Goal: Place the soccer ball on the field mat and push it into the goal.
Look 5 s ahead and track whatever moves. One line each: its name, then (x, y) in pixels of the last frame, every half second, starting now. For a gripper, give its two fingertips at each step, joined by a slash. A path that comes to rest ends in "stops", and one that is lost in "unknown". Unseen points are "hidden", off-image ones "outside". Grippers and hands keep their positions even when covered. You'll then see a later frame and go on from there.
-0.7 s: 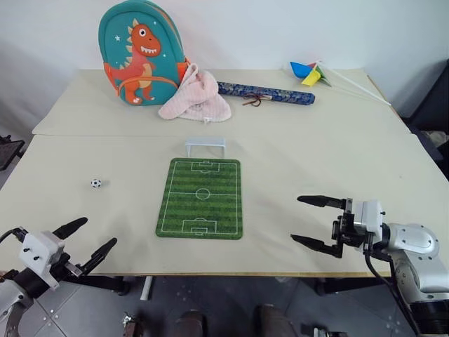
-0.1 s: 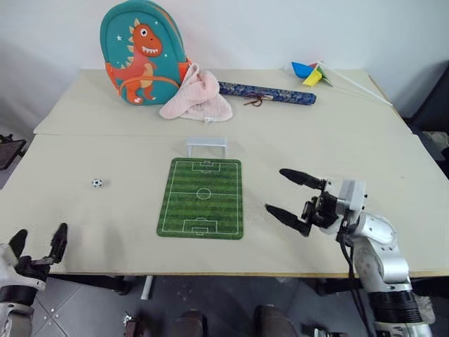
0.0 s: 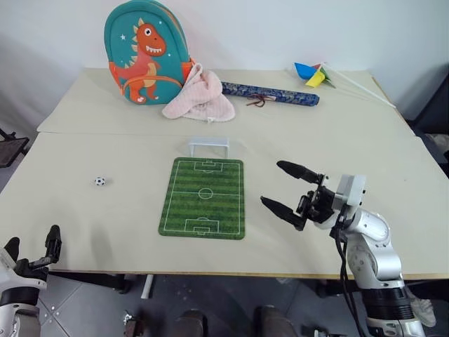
small black and white soccer ball: (100, 181) hidden hidden (95, 184) (125, 185) (176, 192) (187, 204) (198, 216) (204, 219) stops
left gripper: (16, 238)/(56, 225) (46, 193)/(86, 188) (69, 170)/(107, 170) (83, 178)/(109, 177) (127, 181)/(135, 184) (183, 186)/(184, 199) (196, 197)/(195, 217) (209, 208)/(207, 235) (213, 203)/(211, 232) (176, 222)/(177, 244) (171, 247)/(172, 257)
right gripper: (276, 163)/(261, 197) (276, 176)/(263, 210) (277, 183)/(264, 217) (278, 181)/(264, 216) (290, 184)/(277, 220) (306, 194)/(295, 234) (300, 202)/(290, 243) (294, 211)/(285, 253) (289, 216)/(282, 258) (292, 210)/(284, 250) (296, 206)/(288, 248)

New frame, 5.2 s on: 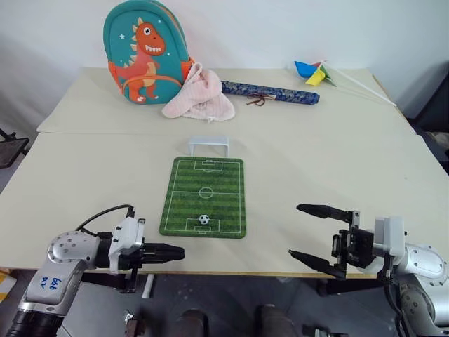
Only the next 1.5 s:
small black and white soccer ball: (204, 219) (207, 208) (208, 183) (210, 149)
left gripper: (184, 250)/(184, 256) (207, 224)/(207, 229) (213, 202)/(214, 206) (170, 209)/(171, 213)
right gripper: (297, 207)/(289, 251) (310, 208)/(297, 246) (323, 203)/(301, 233) (325, 204)/(301, 232)

